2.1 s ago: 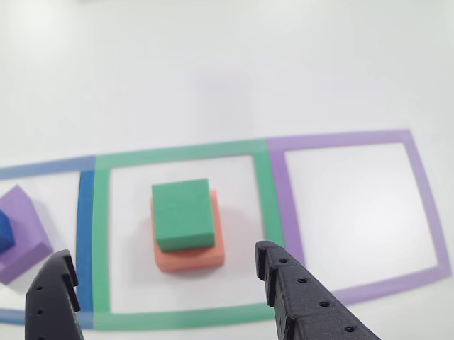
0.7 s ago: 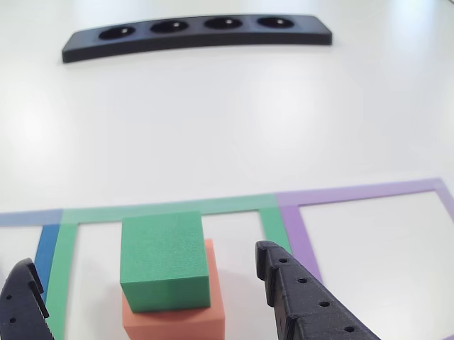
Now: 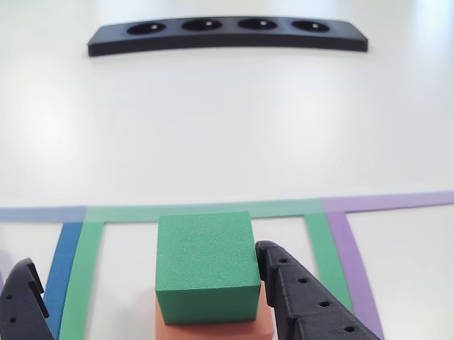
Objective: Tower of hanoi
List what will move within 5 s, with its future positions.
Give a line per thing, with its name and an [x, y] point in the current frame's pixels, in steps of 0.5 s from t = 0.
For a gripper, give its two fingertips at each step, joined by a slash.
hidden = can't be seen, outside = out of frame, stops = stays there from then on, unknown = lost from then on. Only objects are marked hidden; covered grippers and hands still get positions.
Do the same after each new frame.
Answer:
orange block: [213, 303] [213, 303] [212, 302] [210, 319] [176, 306] [137, 222] [75, 221] [8, 331] hidden hidden hidden
black robot gripper: [28, 260]/[261, 243] [84, 253]/[262, 243] [139, 245]/[262, 243] [150, 244]/[262, 243] [150, 244]/[262, 243] [150, 244]/[262, 243] [150, 244]/[262, 243] [150, 244]/[262, 243] [150, 244]/[262, 243] [150, 244]/[262, 243] [146, 244]/[262, 243]

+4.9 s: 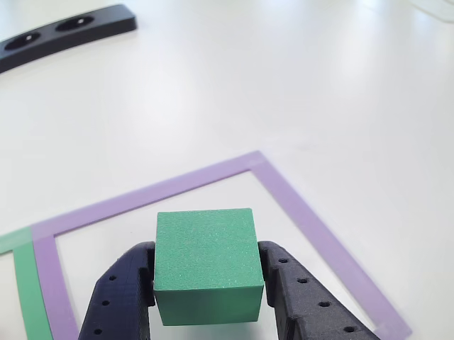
green cube: [208, 267] [201, 267] [187, 269] [194, 299] [318, 195] [354, 153] [393, 129] [434, 188] [453, 235] hidden hidden
small blue cube: hidden hidden hidden hidden hidden hidden [107, 90] [164, 102] [181, 165] [178, 219] [174, 230]
orange block: hidden hidden hidden hidden [96, 246] [181, 168] [262, 109] [317, 149] [353, 228] [384, 289] [411, 307]
black robot gripper: [150, 244]/[262, 243] [129, 245]/[262, 243] [101, 246]/[261, 243] [101, 246]/[261, 243] [222, 246]/[261, 243] [222, 246]/[261, 243] [222, 246]/[261, 243] [165, 248]/[261, 243] [61, 253]/[261, 243] [32, 259]/[261, 243] [29, 260]/[261, 243]

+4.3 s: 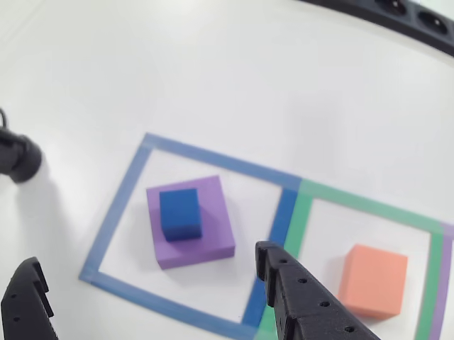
green cube: hidden hidden hidden hidden hidden hidden hidden hidden hidden [450, 305] [365, 199]
small blue cube: [180, 215] [176, 225] [171, 236] [167, 247] [186, 262] [205, 276] [218, 284] [221, 284] stops
orange block: [373, 282] [400, 300] [427, 318] [453, 336] hidden hidden hidden hidden hidden [323, 287] [240, 194]
black robot gripper: [33, 259]/[261, 243] [30, 259]/[261, 243] [27, 260]/[261, 243] [24, 261]/[261, 243] [58, 255]/[261, 243] [92, 249]/[261, 243] [139, 244]/[261, 243] [171, 243]/[262, 243] [180, 244]/[263, 243] stops

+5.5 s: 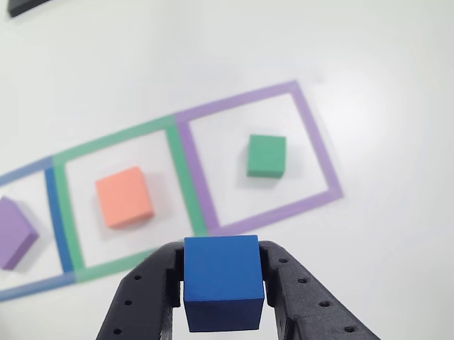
green cube: [267, 156] [218, 226] [204, 301] [199, 314] [199, 329] [201, 324] [211, 315] [215, 298] [235, 218] [255, 138] [285, 94]
small blue cube: [223, 283] [223, 283] [223, 283] [223, 283] [223, 283] [223, 283] [223, 283] [225, 267] [245, 195] [264, 123] [295, 84]
orange block: [125, 198] [26, 305] [0, 339] hidden hidden hidden hidden hidden hidden hidden [139, 128]
black robot gripper: [180, 244]/[263, 243] [180, 244]/[263, 243] [180, 244]/[263, 243] [180, 244]/[263, 243] [180, 244]/[263, 243] [180, 244]/[263, 243] [178, 244]/[263, 243] [172, 243]/[261, 243] [171, 243]/[261, 243] [170, 243]/[261, 243] [191, 244]/[261, 243]

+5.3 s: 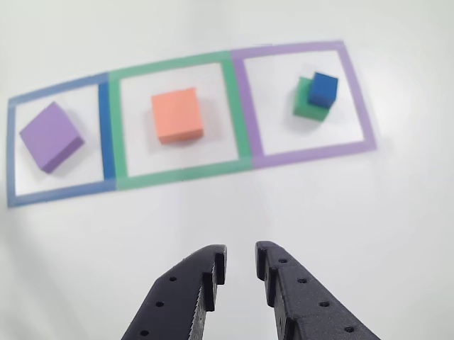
green cube: [314, 99] [329, 108] [358, 150] [387, 192] [411, 204] [432, 217] [448, 220] [453, 220] [453, 219] [453, 220] [434, 273]
small blue cube: [323, 91] [343, 96] [376, 132] [408, 168] [432, 174] [448, 183] hidden hidden hidden hidden [453, 258]
orange block: [177, 115] [169, 127] [164, 174] [158, 221] [151, 236] [145, 253] [160, 255] [178, 254] [186, 249] [193, 248] [193, 247]
black robot gripper: [222, 246]/[261, 243] [84, 249]/[261, 243] [50, 257]/[261, 243] [15, 265]/[261, 243] [0, 270]/[261, 243] [0, 270]/[261, 243] [5, 268]/[261, 243] [38, 258]/[261, 243] [106, 246]/[261, 243] [119, 244]/[265, 243] [119, 244]/[265, 243]

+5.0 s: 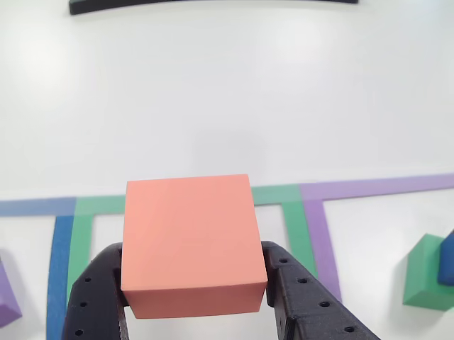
green cube: [434, 273] [359, 200] [381, 188] [430, 223] hidden hidden hidden hidden hidden hidden hidden
small blue cube: [453, 258] [376, 195] [394, 184] [446, 222] hidden hidden hidden hidden hidden hidden hidden
orange block: [193, 247] [193, 247] [193, 247] [193, 247] [193, 247] [193, 247] [193, 247] [193, 247] [193, 247] [192, 250] [192, 259]

